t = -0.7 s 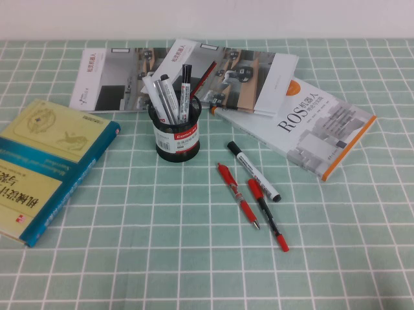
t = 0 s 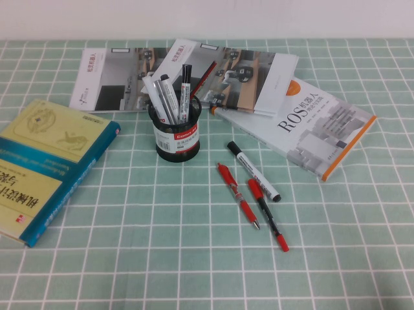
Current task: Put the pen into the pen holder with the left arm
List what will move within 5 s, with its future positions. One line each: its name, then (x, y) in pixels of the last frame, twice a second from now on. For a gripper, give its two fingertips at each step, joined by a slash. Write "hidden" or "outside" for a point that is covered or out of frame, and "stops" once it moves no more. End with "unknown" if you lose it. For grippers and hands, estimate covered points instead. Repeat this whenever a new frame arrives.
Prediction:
red retractable gel pen: (238, 196) (238, 196) (238, 196) (238, 196) (238, 196) (238, 196) (238, 196) (240, 187) (243, 166) (247, 145) (194, 45)
robot's left gripper: outside outside outside (19, 223)/(19, 223) (139, 188)/(139, 188) (231, 191)/(232, 191) (234, 184)/(258, 184) (223, 198)/(244, 199) (227, 204)/(231, 206) (243, 146)/(247, 148) (191, 55)/(196, 57)

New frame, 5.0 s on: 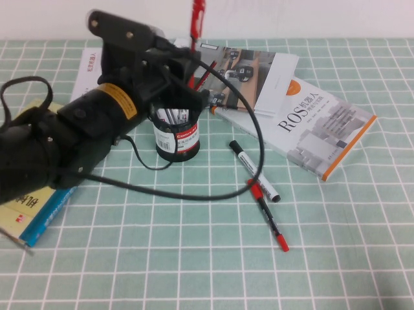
red retractable gel pen: (194, 45) (189, 70) (188, 85) (191, 103) (193, 113) stops
robot's left gripper: (191, 55)/(196, 57) (185, 81)/(189, 82) (186, 90)/(190, 91) (177, 95)/(196, 102) (161, 62)/(163, 63) (77, 137)/(77, 137) (64, 173)/(64, 173) outside outside outside outside

